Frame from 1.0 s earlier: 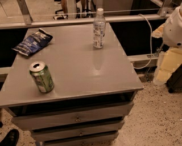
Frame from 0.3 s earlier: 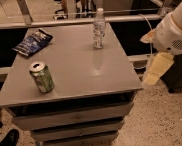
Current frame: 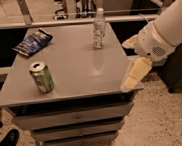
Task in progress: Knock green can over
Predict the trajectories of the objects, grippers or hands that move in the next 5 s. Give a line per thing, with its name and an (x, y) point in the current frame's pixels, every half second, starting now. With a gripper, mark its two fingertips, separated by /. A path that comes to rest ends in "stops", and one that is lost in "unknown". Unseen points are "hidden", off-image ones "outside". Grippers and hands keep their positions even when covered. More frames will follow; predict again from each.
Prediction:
green soda can: (42, 77) (42, 77) (42, 77) (42, 77) (42, 77) (42, 77) (42, 77) (42, 77) (44, 75) (52, 62) (61, 55)
robot gripper: (124, 90)/(123, 45) (94, 91)/(98, 47) (72, 92)/(82, 48) (67, 93)/(78, 49) (48, 96)/(61, 52) (36, 98)/(49, 55) (31, 100)/(44, 58) (31, 92)/(42, 64) (35, 81)/(43, 65) (44, 69)/(51, 53) (54, 62)/(60, 46)

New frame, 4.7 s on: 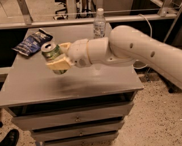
green soda can: (55, 58) (65, 53) (68, 55) (67, 61) (64, 66) (63, 69) (63, 72) (69, 69) (70, 68) (70, 68) (69, 69)
robot gripper: (47, 65)/(54, 49) (57, 60)/(62, 44) (61, 62)/(64, 46) (60, 68)/(63, 52) (58, 74)/(60, 57) (56, 76)/(59, 60) (56, 81)/(60, 63) (56, 87)/(65, 54) (57, 87)/(66, 53) (61, 86)/(70, 52) (72, 81)/(83, 47)

